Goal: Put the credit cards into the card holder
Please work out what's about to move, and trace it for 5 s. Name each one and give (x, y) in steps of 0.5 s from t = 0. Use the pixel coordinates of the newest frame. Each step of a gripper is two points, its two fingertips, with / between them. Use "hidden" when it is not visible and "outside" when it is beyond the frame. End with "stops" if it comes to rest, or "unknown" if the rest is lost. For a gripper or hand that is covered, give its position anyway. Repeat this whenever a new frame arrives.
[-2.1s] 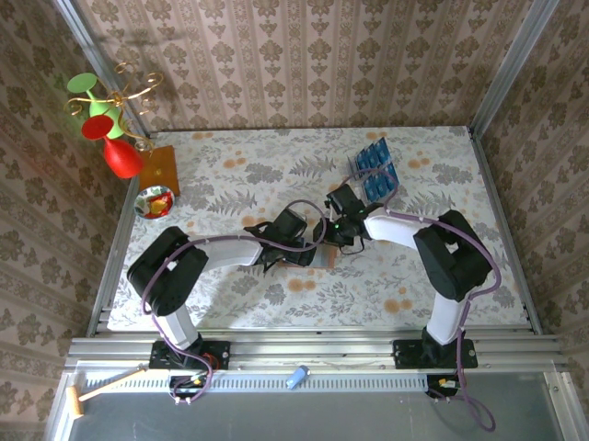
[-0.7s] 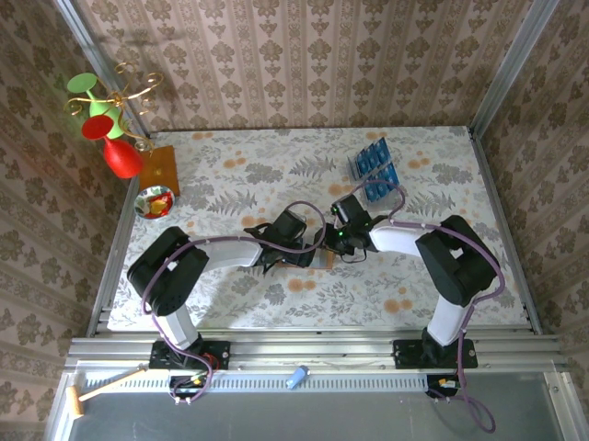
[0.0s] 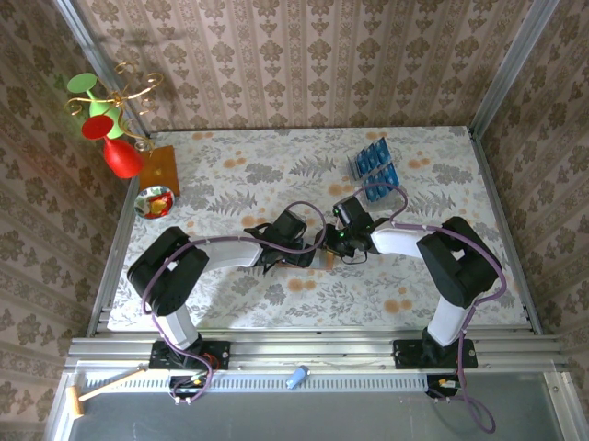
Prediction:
robot's left gripper: (283, 237)/(312, 247) (278, 235)/(308, 243) (256, 226)/(287, 230) (238, 225)/(269, 225) (237, 229)/(268, 229) (243, 236)/(273, 237) (254, 240)/(284, 243) (257, 240)/(287, 245) (257, 240)/(287, 245) (253, 230)/(284, 233) (248, 226)/(279, 228)
robot's right gripper: (315, 243)/(321, 245) (311, 243)/(318, 246) (297, 236)/(305, 239) (274, 240)/(283, 244) (273, 240)/(283, 242) (294, 241)/(296, 241) (304, 253)/(305, 253) (310, 255)/(310, 255) (315, 231)/(323, 230) (353, 178)/(366, 179) (366, 179)/(378, 177)

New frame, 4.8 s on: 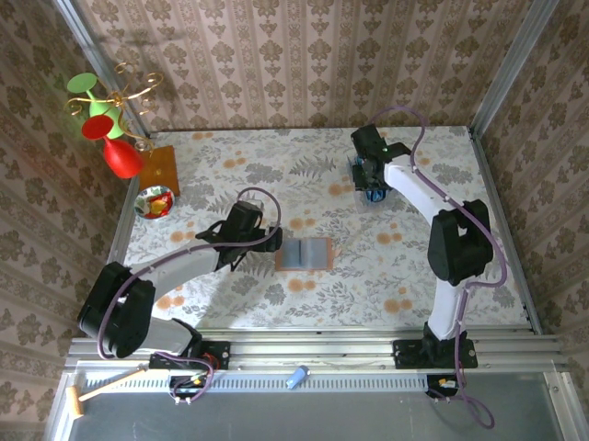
blue credit card: (371, 189) (371, 189) (371, 189) (371, 189) (371, 188) (371, 187) (368, 182) (366, 176) (366, 177) (326, 239) (313, 240)
robot's left gripper: (247, 226)/(278, 228) (248, 226)/(279, 228) (248, 227)/(279, 228) (249, 228)/(279, 230) (249, 228)/(280, 230) (250, 229)/(280, 231) (250, 230)/(280, 232) (251, 228)/(281, 230) (247, 230)/(278, 234) (252, 233)/(283, 239) (256, 236)/(286, 243)
robot's right gripper: (363, 180)/(376, 180) (366, 183)/(377, 181) (368, 187)/(378, 185) (367, 184)/(374, 183) (369, 184)/(372, 184) (368, 183)/(371, 183) (369, 182)/(370, 182) (368, 181)/(368, 181) (368, 170)/(368, 170) (330, 233)/(331, 233) (316, 235)/(317, 236)

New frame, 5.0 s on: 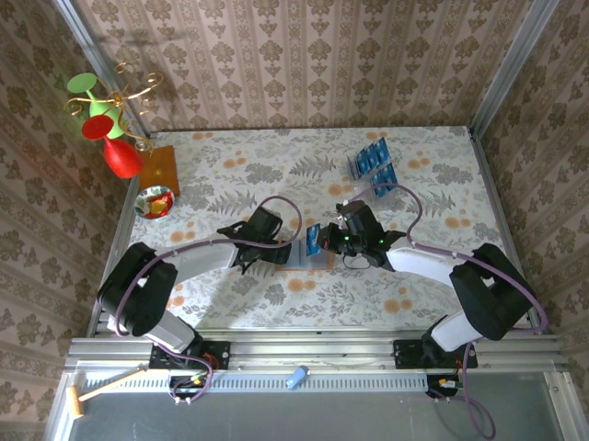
blue credit card: (313, 240) (310, 243) (312, 247) (312, 248) (308, 244) (305, 241) (306, 243) (305, 243) (305, 248) stops
robot's right gripper: (316, 236)/(317, 236) (313, 239)/(314, 239) (315, 244)/(315, 244) (316, 245)/(316, 245) (311, 239)/(311, 239) (309, 237)/(310, 237) (311, 239)/(311, 239) (310, 239)/(310, 240) (310, 245)/(310, 245) (310, 249)/(311, 249) (311, 251)/(311, 251)

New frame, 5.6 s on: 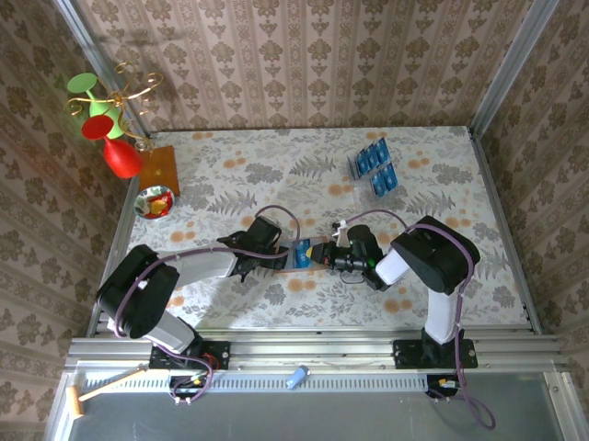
blue credit card: (303, 254) (300, 254) (299, 254) (300, 254) (299, 254) (299, 254) (298, 254) (296, 255) (291, 255) (288, 255) (286, 255)
robot's left gripper: (253, 241)/(284, 248) (253, 241)/(284, 248) (253, 241)/(284, 248) (252, 241)/(283, 248) (242, 236)/(273, 240) (235, 249)/(266, 252) (237, 249)/(268, 252) (241, 246)/(272, 250) (242, 246)/(273, 249) (243, 245)/(274, 249) (236, 243)/(268, 243)
robot's right gripper: (307, 251)/(308, 251) (303, 250)/(304, 250) (297, 244)/(307, 248) (301, 245)/(314, 249) (315, 236)/(317, 236) (313, 246)/(314, 246) (309, 248)/(309, 248) (305, 249)/(306, 249) (300, 248)/(300, 248) (296, 248)/(296, 248) (295, 244)/(295, 244)

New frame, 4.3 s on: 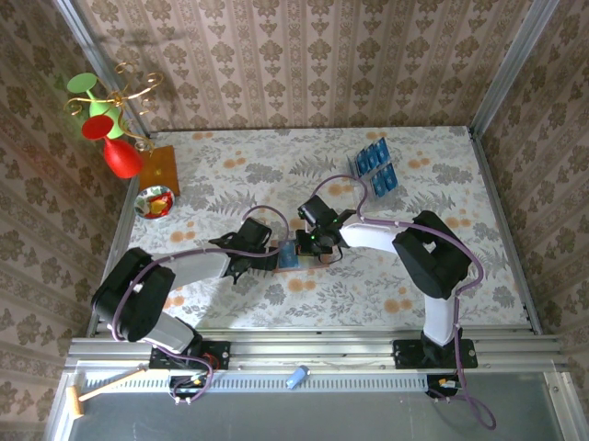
robot's left gripper: (243, 245)/(274, 249) (239, 242)/(271, 245) (234, 245)/(265, 245) (234, 248)/(265, 248) (235, 247)/(267, 247) (236, 247)/(267, 247) (227, 240)/(259, 238) (250, 238)/(281, 239) (261, 239)/(292, 242) (264, 240)/(295, 243) (268, 243)/(299, 247)
robot's right gripper: (297, 248)/(297, 248) (295, 245)/(296, 245) (294, 244)/(295, 244) (292, 246)/(293, 246) (289, 246)/(290, 246) (288, 247)/(289, 247) (299, 225)/(305, 225) (310, 231)/(311, 231) (310, 238)/(311, 238) (304, 242)/(305, 242) (303, 242)/(303, 242)

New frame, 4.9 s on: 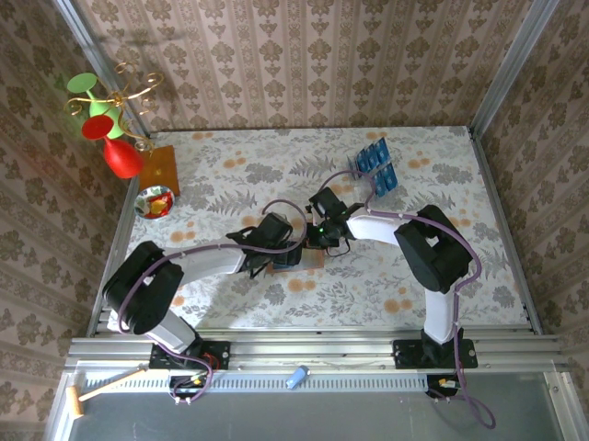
robot's left gripper: (267, 242)/(298, 245) (267, 246)/(298, 251) (268, 246)/(298, 251) (267, 246)/(298, 251) (267, 246)/(298, 250) (264, 239)/(296, 243) (234, 233)/(267, 232) (222, 238)/(255, 235) (228, 242)/(260, 239) (235, 243)/(266, 240) (238, 241)/(269, 240)
robot's right gripper: (303, 242)/(303, 242) (302, 242)/(304, 242) (307, 235)/(314, 236) (304, 240)/(312, 242) (300, 239)/(308, 242) (297, 239)/(305, 241) (276, 239)/(286, 241) (265, 249)/(276, 251) (281, 216)/(292, 218) (356, 176)/(369, 177) (377, 173)/(388, 172)

